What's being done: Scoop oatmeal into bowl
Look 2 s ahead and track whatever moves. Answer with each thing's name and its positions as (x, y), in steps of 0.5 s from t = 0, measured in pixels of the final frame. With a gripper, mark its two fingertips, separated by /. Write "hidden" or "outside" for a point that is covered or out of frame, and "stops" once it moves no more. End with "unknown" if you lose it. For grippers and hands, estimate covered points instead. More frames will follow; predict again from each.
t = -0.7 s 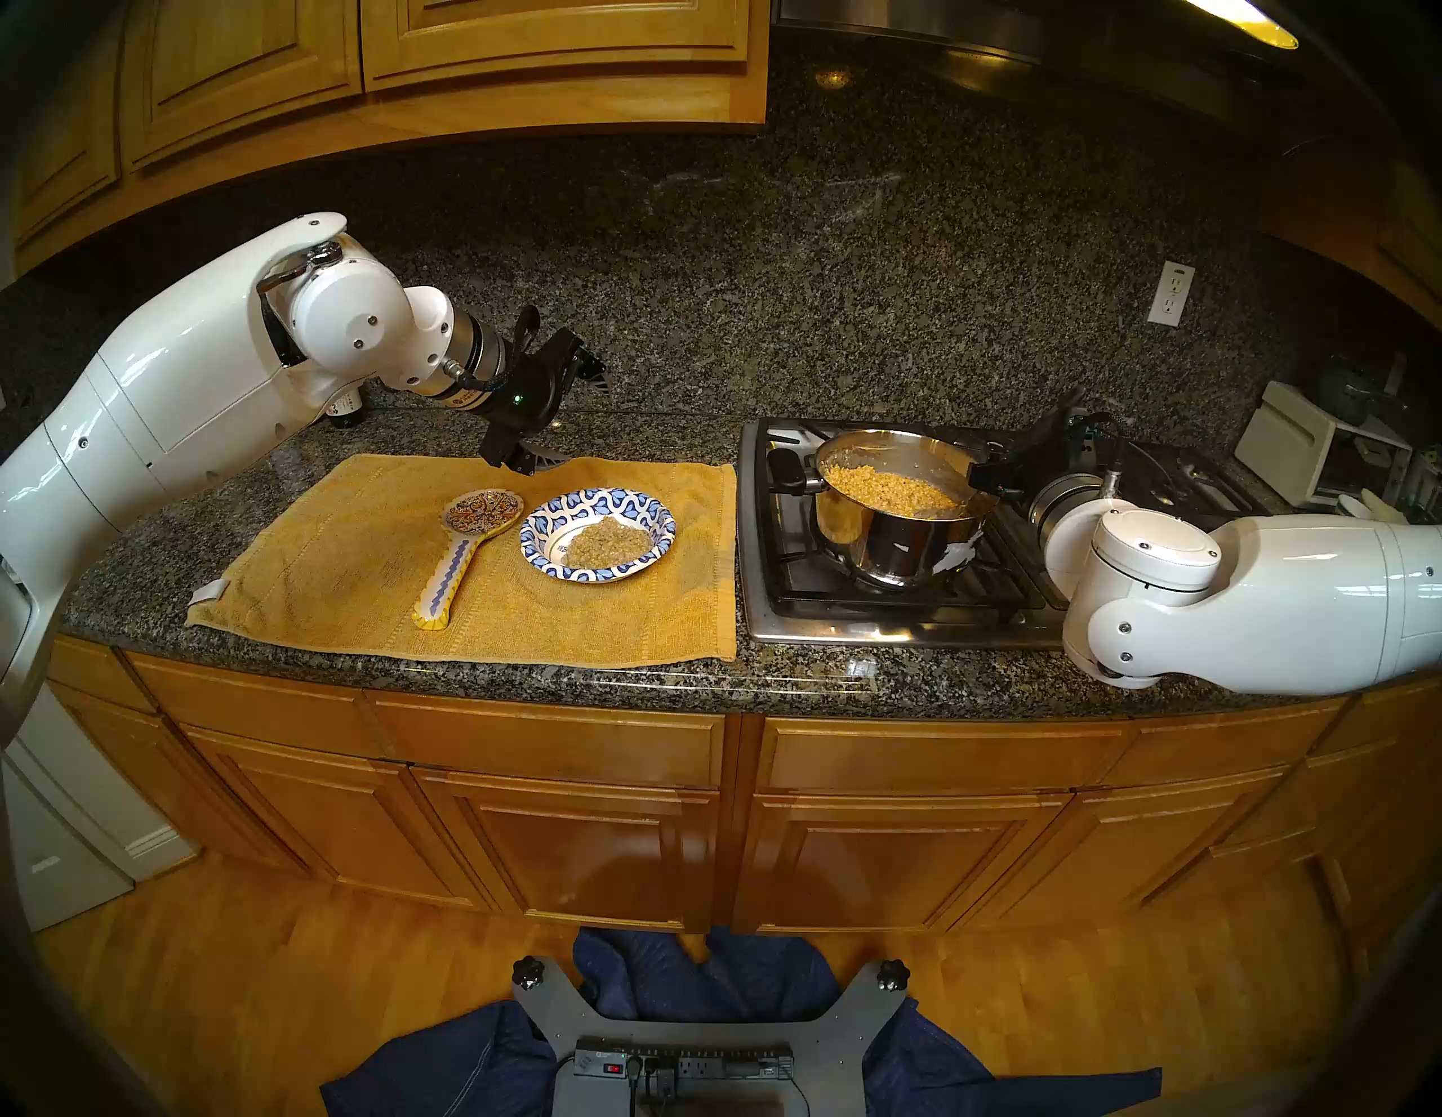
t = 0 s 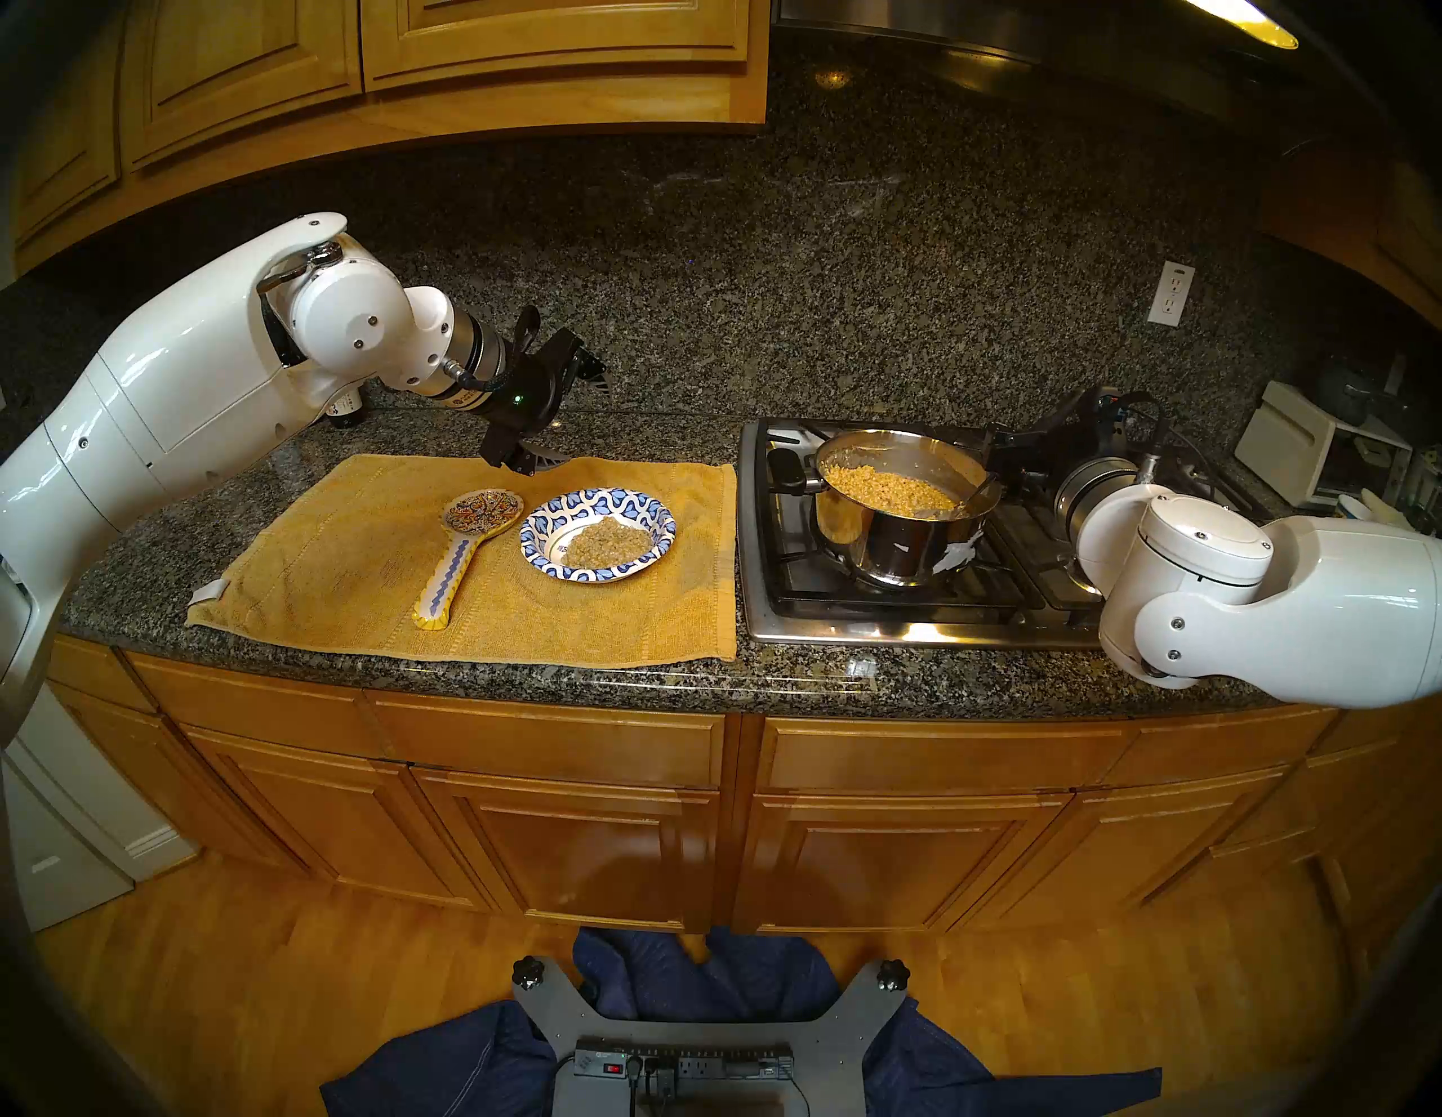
robot's right gripper: (1084, 450)/(1010, 438) (1104, 403)/(1027, 388) (1109, 339)/(1025, 323) (1123, 313)/(1035, 296) (1131, 309)/(1043, 291)

